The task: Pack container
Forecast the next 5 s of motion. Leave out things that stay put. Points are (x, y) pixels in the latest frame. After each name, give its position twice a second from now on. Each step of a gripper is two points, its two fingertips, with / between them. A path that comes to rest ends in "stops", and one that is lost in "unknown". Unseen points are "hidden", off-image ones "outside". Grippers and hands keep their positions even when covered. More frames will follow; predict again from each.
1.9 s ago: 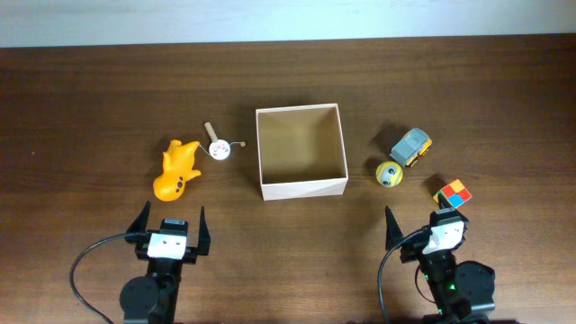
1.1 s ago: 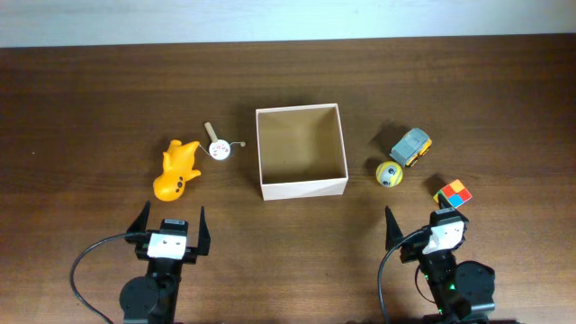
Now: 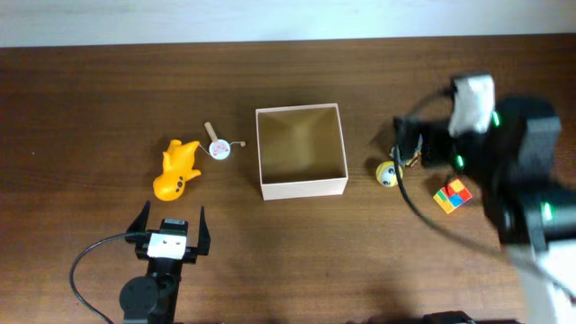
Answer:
grey and yellow toy truck: (411, 147) (411, 147) (411, 147) (411, 147) (411, 147) (411, 148) (415, 151) (417, 152) (417, 152) (414, 148) (387, 122)
robot's right gripper: (395, 119)/(445, 110) (375, 114)/(415, 125) (395, 125)/(431, 149) (390, 138)/(423, 162) (393, 138)/(423, 163) (392, 144)/(414, 159) (407, 150)/(425, 160) (407, 146)/(433, 153) (409, 149)/(426, 153) (406, 149)/(423, 153) (383, 116)/(397, 116)

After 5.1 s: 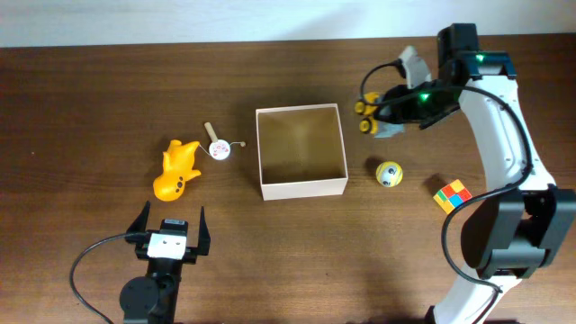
grey and yellow toy truck: (381, 116) (288, 125) (281, 127) (282, 136) (277, 143) (273, 148) (273, 149) (272, 149) (271, 148) hidden hidden
robot's right gripper: (370, 116)/(383, 115) (289, 129)/(299, 123) (274, 132)/(290, 127) (276, 138)/(291, 135) (268, 139)/(283, 137) (258, 139)/(285, 135) (267, 149)/(293, 142) (288, 159)/(288, 159) (283, 173)/(283, 173) (269, 165)/(269, 165) (274, 179)/(274, 179)

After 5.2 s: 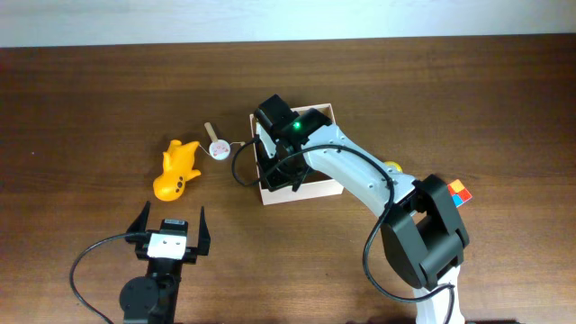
robot's right gripper: (273, 184)/(273, 184) (272, 179)/(272, 179) (270, 165)/(271, 165) (271, 165)/(271, 165) (283, 140)/(283, 140) (291, 144)/(291, 144) (280, 144)/(280, 144) (300, 135)/(300, 135) (321, 129)/(321, 129) (326, 128)/(326, 128) (329, 128)/(329, 128)

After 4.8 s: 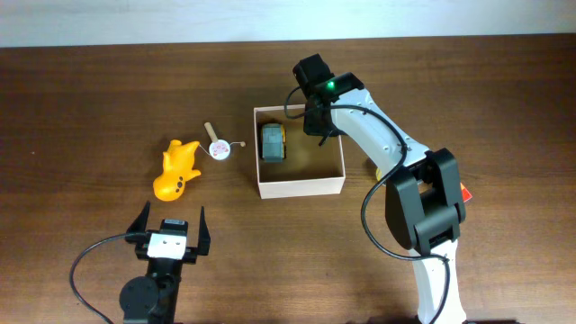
grey and yellow toy truck: (274, 142) (278, 140) (285, 137) (285, 137) (277, 139) stops
robot's right gripper: (329, 128)/(329, 128) (334, 129)/(334, 129) (336, 126)/(336, 126) (317, 129)/(317, 129) (289, 136)/(289, 136) (303, 138)/(303, 138) (295, 121)/(329, 110) (384, 96)/(428, 101) (436, 105)/(484, 116) (465, 165)/(510, 188) (456, 171)/(488, 204)

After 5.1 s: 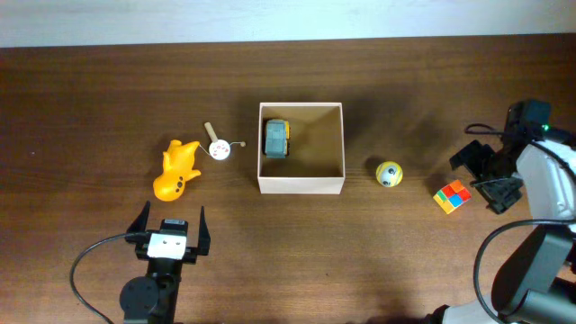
multicoloured puzzle cube: (453, 196) (453, 196) (448, 195) (445, 193) (442, 193) (442, 193) (442, 193) (442, 192) (438, 184) (421, 161) (398, 132)
robot's right gripper: (456, 169)/(485, 203) (451, 170)/(477, 205) (441, 176)/(460, 196) (442, 178)/(457, 192) (432, 177)/(455, 191) (431, 187)/(449, 199) (429, 185)/(451, 198) (431, 188)/(450, 198) (431, 185)/(448, 195) (415, 134)/(432, 142) (402, 117)/(423, 122)

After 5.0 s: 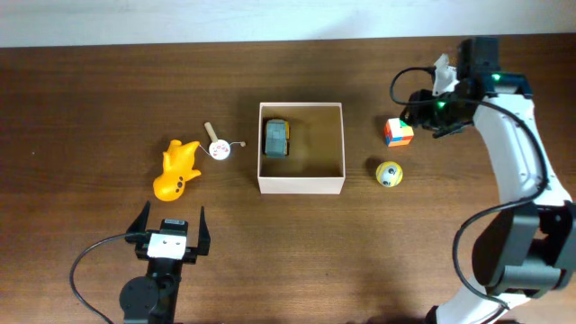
multicoloured puzzle cube: (398, 132) (389, 129) (389, 128) (387, 128) (388, 127) (388, 124) (378, 110) (349, 109) (313, 124) (319, 126) (327, 128)
robot's right gripper: (402, 117)/(423, 122) (381, 136)/(407, 137) (379, 127)/(408, 123) (374, 134)/(401, 130) (377, 129)/(395, 126) (378, 132)/(394, 130) (368, 106)/(384, 106) (333, 110)/(348, 110) (300, 126)/(317, 122) (309, 127)/(327, 127) (317, 127)/(339, 127)

